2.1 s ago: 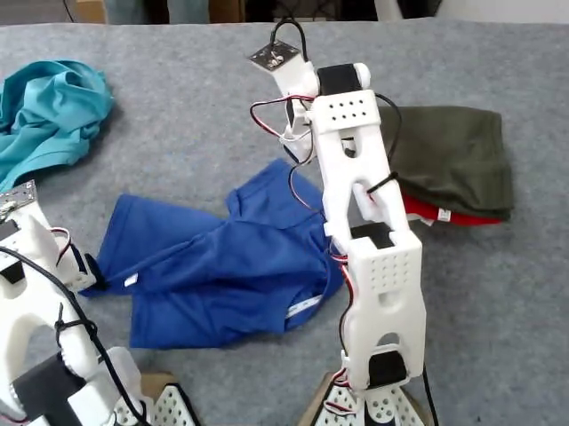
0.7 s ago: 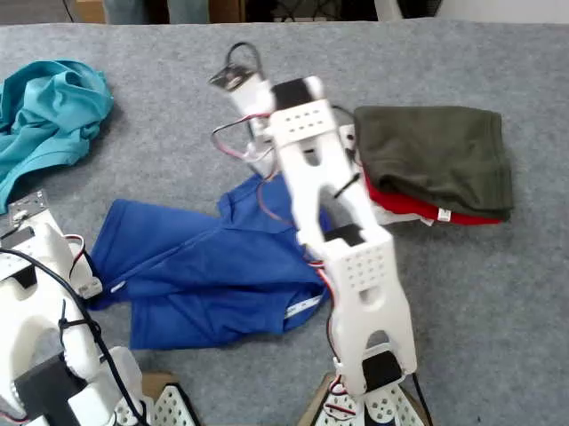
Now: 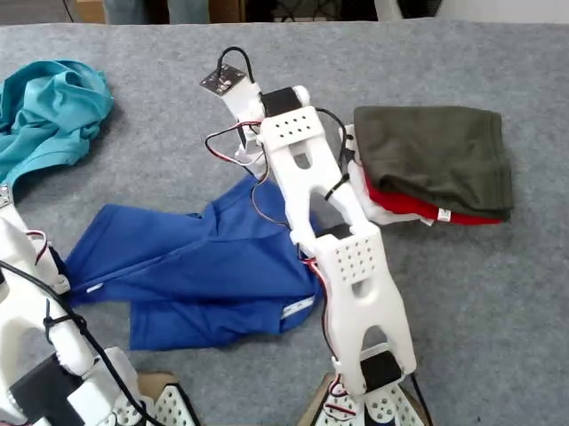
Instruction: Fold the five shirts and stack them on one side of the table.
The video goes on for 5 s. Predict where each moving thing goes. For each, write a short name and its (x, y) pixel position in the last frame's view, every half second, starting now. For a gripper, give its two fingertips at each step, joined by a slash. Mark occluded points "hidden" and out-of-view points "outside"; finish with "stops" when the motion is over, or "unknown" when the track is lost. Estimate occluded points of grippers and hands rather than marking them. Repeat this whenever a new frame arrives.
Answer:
blue T-shirt: (211, 265) (210, 266) (212, 257) (210, 233) (196, 158) (212, 150) (215, 186) (254, 205) (201, 195) (192, 168) (188, 151)
left gripper: (68, 291)/(65, 295) (68, 291)/(65, 295) (63, 258)/(58, 261) (52, 212)/(46, 216) (27, 139)/(20, 144) outside outside (3, 279)/(0, 283) (5, 212)/(2, 219) (17, 143)/(13, 149) (34, 99)/(29, 104)
right gripper: (252, 178)/(269, 171) (244, 187)/(251, 184) (254, 163)/(260, 160) (271, 116)/(278, 113) (329, 4)/(341, 2) (409, 0)/(433, 0) (432, 0)/(454, 0) (434, 2)/(451, 0) (318, 1)/(332, 1) (292, 8)/(302, 6) (274, 19)/(282, 15)

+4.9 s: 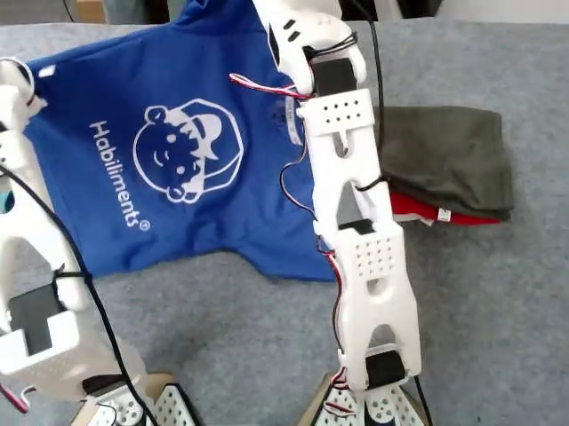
blue T-shirt: (184, 146) (204, 170) (213, 198) (215, 201) (216, 204) (214, 206) stops
left gripper: (27, 88)/(21, 93) (65, 142)/(60, 147) (96, 211)/(91, 215) (97, 234)/(92, 237) (93, 249)/(88, 252) (94, 254)/(88, 257) (102, 259)/(87, 260) (102, 248)/(79, 249) (85, 208)/(66, 211) (91, 203)/(77, 207) (71, 210)/(60, 213)
right gripper: (270, 13)/(278, 10) (288, 41)/(295, 37) (308, 106)/(314, 103) (317, 154)/(323, 151) (332, 198)/(338, 195) (339, 237)/(346, 235) (339, 252)/(347, 247) (333, 230)/(345, 223) (317, 169)/(330, 163) (300, 154)/(310, 149) (310, 154)/(320, 149)

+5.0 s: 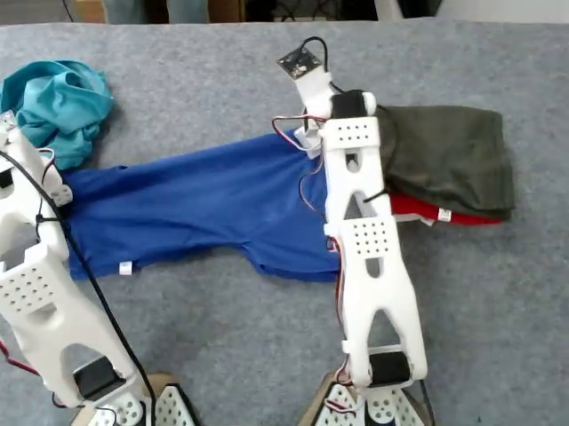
left gripper: (71, 210)/(60, 213) (84, 173)/(68, 177) (82, 187)/(70, 190) (89, 207)/(78, 210) (101, 231)/(90, 234) (113, 256)/(102, 258) (115, 272)/(106, 274) (101, 272)/(90, 274) (84, 200)/(70, 204) (92, 202)/(81, 205) (86, 183)/(75, 186)
right gripper: (310, 154)/(320, 149) (309, 132)/(319, 127) (302, 148)/(313, 143) (302, 158)/(313, 153) (306, 165)/(316, 160) (310, 171)/(320, 166) (319, 199)/(329, 192) (331, 194)/(340, 188) (320, 146)/(331, 141) (314, 158)/(324, 154) (315, 140)/(326, 136)

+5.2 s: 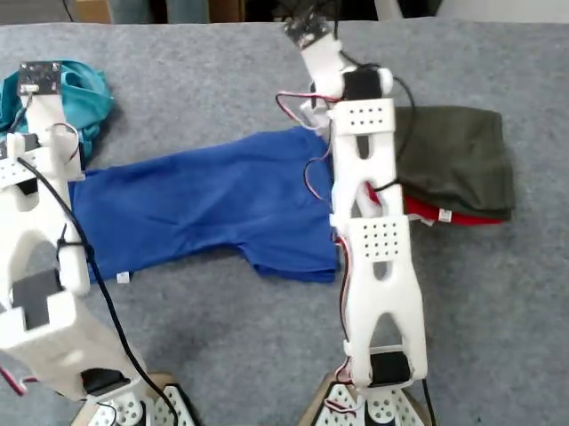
blue T-shirt: (212, 209) (210, 209) (209, 209) (209, 209) (209, 209) (209, 209) (209, 209) (209, 208) (205, 206) (197, 201) (196, 200)
left gripper: (84, 175)/(72, 178) (77, 191)/(66, 195) (62, 191)/(51, 195) (60, 202)/(48, 206) (75, 228)/(63, 231) (82, 231)/(71, 234) (84, 226)/(73, 230) stops
right gripper: (316, 133)/(326, 129) (309, 152)/(320, 148) (313, 141)/(324, 137) (314, 147)/(325, 141) (305, 212)/(314, 201) (297, 274)/(301, 254) (293, 284)/(295, 264) (290, 268)/(291, 258) (283, 234)/(284, 228) (269, 189)/(271, 183) (266, 178)/(270, 168)

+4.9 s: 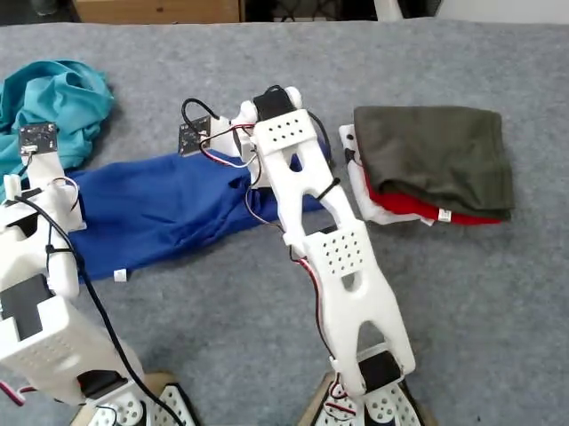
left gripper: (84, 226)/(73, 230) (84, 226)/(73, 230) (84, 226)/(73, 230) (84, 226)/(73, 230) (84, 226)/(73, 230) (84, 226)/(73, 230) (84, 226)/(73, 230) (74, 221)/(61, 225) (60, 215)/(47, 219) (85, 227)/(40, 229) (80, 234)/(46, 236)
right gripper: (265, 184)/(269, 174) (269, 153)/(276, 142) (273, 208)/(279, 199) (248, 201)/(254, 193) (223, 195)/(229, 188) (245, 187)/(252, 180) (268, 178)/(275, 171) (287, 150)/(296, 143) (307, 117)/(317, 110) (304, 118)/(314, 111) (299, 120)/(309, 113)

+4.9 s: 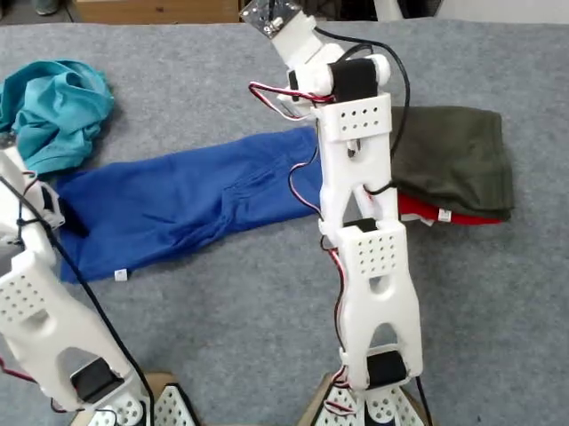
blue T-shirt: (196, 200) (180, 201) (160, 201) (194, 193) (219, 189) stops
left gripper: (87, 236)/(46, 239) (53, 225)/(46, 227) (55, 202)/(48, 206) (169, 176)/(162, 177) (248, 168)/(240, 167) (262, 164)/(250, 163) (200, 145)/(186, 147) (140, 137)/(124, 141) (100, 168)/(87, 174) (118, 179)/(107, 183) (117, 177)/(106, 181)
right gripper: (301, 119)/(311, 112) (290, 124)/(300, 117) (322, 114)/(333, 107) (416, 104)/(427, 101) (467, 106)/(479, 105) (453, 106)/(465, 104) (382, 107)/(394, 103) (308, 118)/(321, 111) (237, 166)/(252, 153) (236, 182)/(249, 171) (251, 184)/(258, 179)

